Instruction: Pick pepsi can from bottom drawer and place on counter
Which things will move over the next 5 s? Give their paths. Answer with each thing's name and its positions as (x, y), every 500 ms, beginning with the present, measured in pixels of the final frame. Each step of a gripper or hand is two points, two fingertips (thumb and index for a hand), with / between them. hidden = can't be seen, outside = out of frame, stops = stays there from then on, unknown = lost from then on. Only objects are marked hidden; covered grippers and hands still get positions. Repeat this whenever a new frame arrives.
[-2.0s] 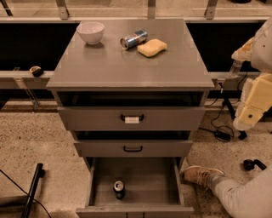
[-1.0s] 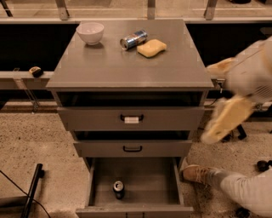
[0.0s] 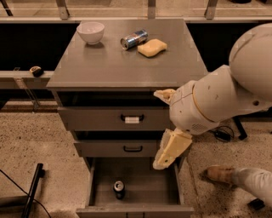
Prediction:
robot gripper with yellow fingers: (156, 166)/(154, 93) (152, 188)/(154, 121) (137, 208)/(141, 155) (122, 211)/(129, 169) (116, 200)/(130, 163) (115, 196)/(130, 162) (118, 197)/(131, 162) (130, 203)/(137, 165) (131, 203)/(136, 165) (127, 201)/(133, 164) (122, 199)/(128, 164)

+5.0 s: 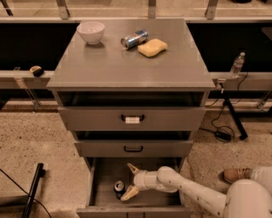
dark blue pepsi can: (119, 190) (119, 190) (119, 190) (121, 188) (124, 185) (137, 181) (140, 183) (141, 180) (144, 178) (142, 168) (142, 158)
robot gripper with yellow fingers: (122, 199)/(128, 164) (116, 199)/(121, 168) (113, 199)/(116, 176) (115, 195)/(117, 179) (118, 191)/(120, 176) (129, 187)/(132, 171) (133, 188)/(135, 172) (134, 187)/(135, 171) (139, 188)/(136, 170) (137, 179)/(133, 161) (136, 169)/(132, 150)

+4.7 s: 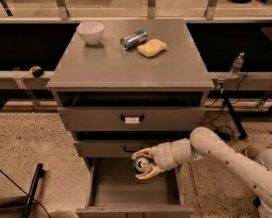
dark blue pepsi can: (142, 165) (142, 154) (142, 143) (143, 128) (151, 98) (166, 91) (169, 84) (166, 73) (166, 62) (167, 58) (168, 61)
robot gripper with yellow fingers: (136, 176)/(132, 158) (135, 166)/(132, 146) (135, 156)/(131, 134) (135, 142)/(132, 119) (140, 110)/(140, 88) (152, 97)/(156, 76) (155, 88)/(160, 68) (152, 74)/(159, 56) (152, 57)/(160, 45) (154, 50)/(162, 43) (156, 53)/(164, 45)
human hand: outside outside outside (267, 131)/(257, 140) (258, 140)/(251, 147) outside outside outside outside outside outside

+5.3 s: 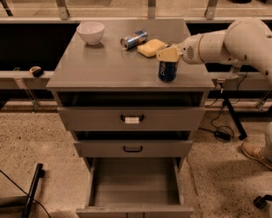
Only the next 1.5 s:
robot gripper with yellow fingers: (157, 55)/(164, 47) (155, 57)/(164, 47) (155, 59)/(168, 45) (157, 59)/(172, 44)

